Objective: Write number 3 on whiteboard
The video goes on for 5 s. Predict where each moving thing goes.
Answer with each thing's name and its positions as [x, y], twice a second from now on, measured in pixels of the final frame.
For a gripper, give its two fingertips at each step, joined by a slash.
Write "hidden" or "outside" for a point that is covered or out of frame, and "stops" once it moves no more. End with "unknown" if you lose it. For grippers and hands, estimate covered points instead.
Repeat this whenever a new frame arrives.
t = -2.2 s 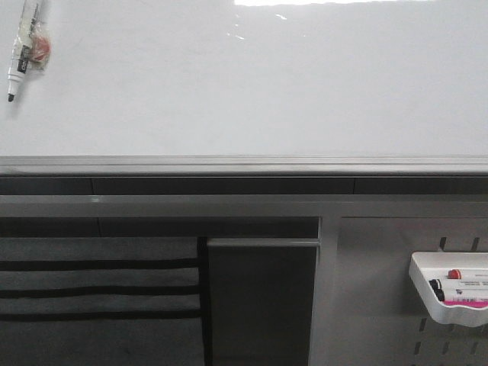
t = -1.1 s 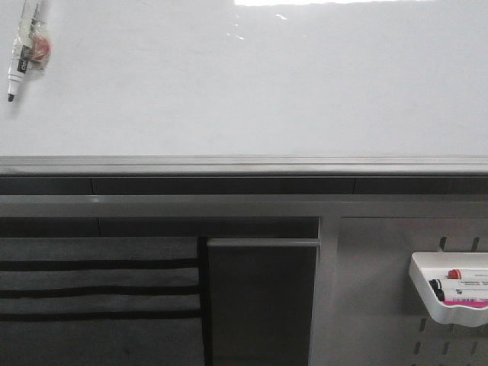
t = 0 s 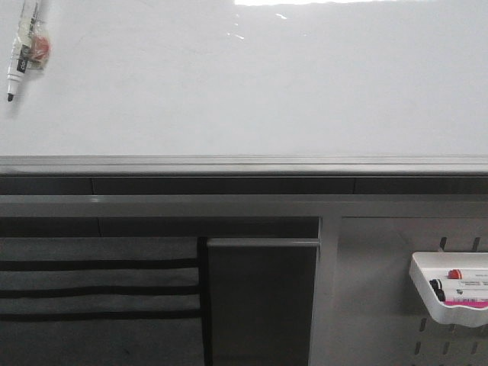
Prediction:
black whiteboard marker with taped red magnet: [26, 45] [26, 45] [26, 45] [26, 45] [26, 45] [26, 45] [26, 45] [43, 45] [64, 44] [137, 53] [197, 53]
robot's left gripper: outside outside outside outside outside outside/[39, 75] [20, 80]/[48, 84] [30, 81]/[39, 82] [25, 73]/[33, 77] [103, 103]/[100, 106] [136, 118]/[131, 123]

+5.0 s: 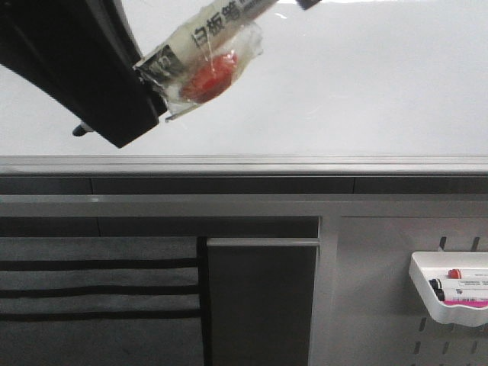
black whiteboard marker with taped red magnet: [197, 53] [197, 50] [201, 42] [205, 34] [348, 11] [445, 45] [348, 0] [287, 3] [300, 24] [305, 63] [306, 60]
robot's left gripper: [136, 118]/[131, 123] [138, 113]/[132, 118] [139, 112]/[133, 117] [147, 68]/[132, 81] outside outside outside outside outside outside outside
robot's right gripper: outside outside outside outside outside outside outside outside outside [280, 25]/[290, 26] outside

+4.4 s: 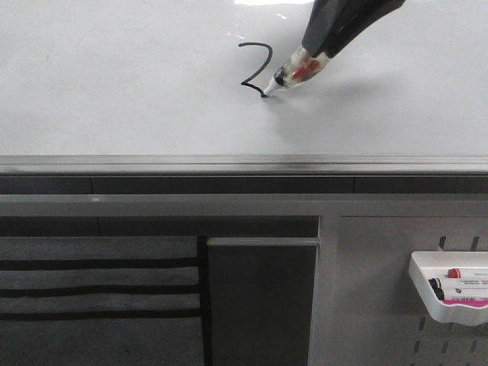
black whiteboard marker with taped red magnet: [304, 64] [306, 61] [307, 58] [302, 46] [293, 24] [291, 20] [291, 22] [292, 24] [292, 26] [191, 19] [50, 23]
robot's left gripper: outside outside outside outside outside/[62, 4] [217, 48]/[220, 71] [246, 48]/[244, 74] [251, 51]/[248, 68] [250, 56]/[248, 64] [147, 12]/[150, 16] [35, 51]/[43, 52]
robot's right gripper: [304, 14]/[315, 15] outside outside outside outside outside outside outside outside outside outside

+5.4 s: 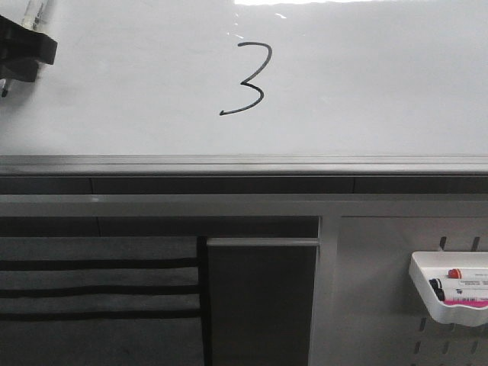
black whiteboard marker with taped red magnet: [25, 40] [27, 48] [30, 55] stops
robot's left gripper: [28, 69]/[37, 70] [23, 76]/[49, 78] outside/[4, 57] outside outside outside outside outside outside stops

